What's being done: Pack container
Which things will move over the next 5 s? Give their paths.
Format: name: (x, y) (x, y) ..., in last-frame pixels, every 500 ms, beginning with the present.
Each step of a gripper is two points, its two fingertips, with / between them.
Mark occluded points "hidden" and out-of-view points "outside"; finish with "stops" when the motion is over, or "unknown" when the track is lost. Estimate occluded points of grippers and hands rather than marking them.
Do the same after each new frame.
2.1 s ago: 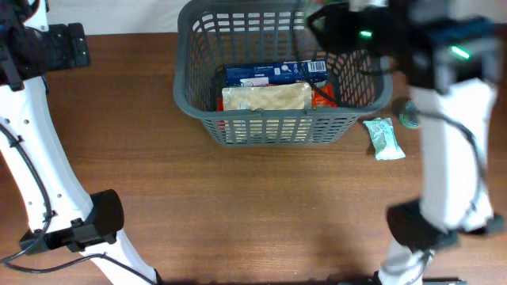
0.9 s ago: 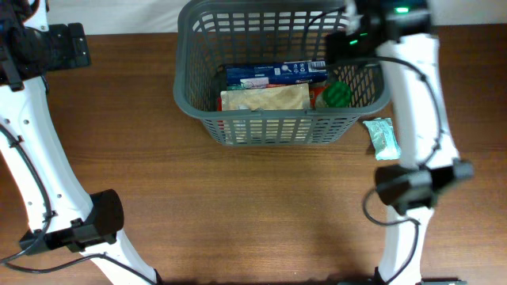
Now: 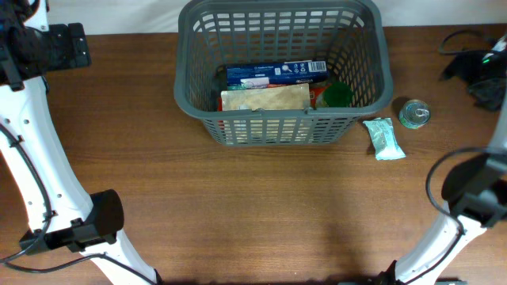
robot's right gripper: (442, 78)/(472, 100) (412, 88)/(440, 106) (408, 97)/(436, 115) (402, 101)/(431, 119) (395, 109)/(424, 126) (396, 107)/(425, 124) (401, 110)/(421, 122) (419, 103)/(438, 116) (461, 17)/(487, 35) (314, 17)/(346, 18) (259, 79)/(283, 75)

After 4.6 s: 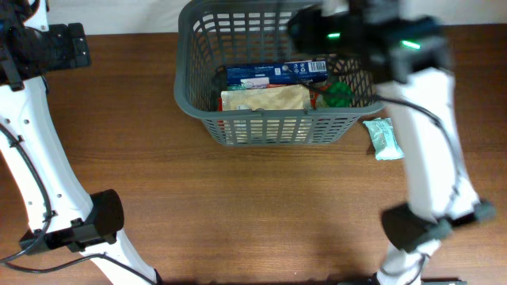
light teal packet: (384, 139) (384, 139) (384, 139) (384, 139) (384, 139) (384, 139) (384, 139) (384, 139) (385, 139) (392, 141) (421, 111)
robot's right gripper: (290, 27)/(320, 26) (260, 85)/(284, 81) (257, 89)/(292, 82) outside (475, 73)/outside (399, 124)/(432, 136) (376, 130)/(408, 132) (375, 134)/(406, 135) (377, 138)/(399, 141) (387, 141)/(393, 143) (420, 114)/(423, 117)

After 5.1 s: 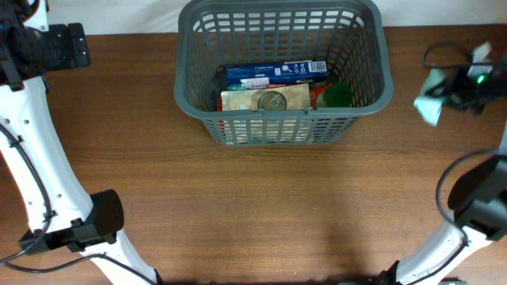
light teal packet: (432, 97) (355, 73) (284, 52) (291, 77) (301, 94) (311, 111) stops
robot's right gripper: (429, 90)/(432, 92) (369, 19)/(373, 18) (279, 54)/(282, 53) (286, 80)/(291, 77) (304, 86)/(320, 82) (312, 30)/(345, 18) outside (481, 49)/outside (476, 56)/outside outside (404, 148)/(449, 157)

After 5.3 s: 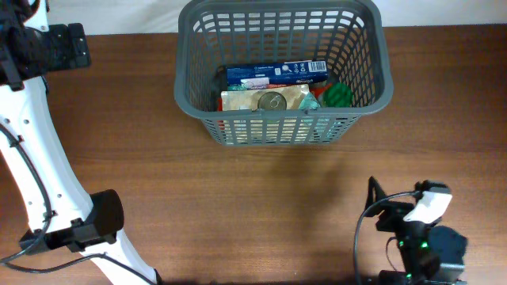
robot's left gripper: (21, 54)/(79, 47) (21, 53)/(79, 47) (21, 54)/(79, 47) (22, 53)/(80, 47) (24, 79)/(86, 72) (85, 123)/(143, 122) (115, 169)/(163, 167) (121, 174)/(167, 173) (129, 178)/(172, 177) stops
robot's right gripper: (373, 179)/(413, 183) (355, 188)/(392, 188) stops

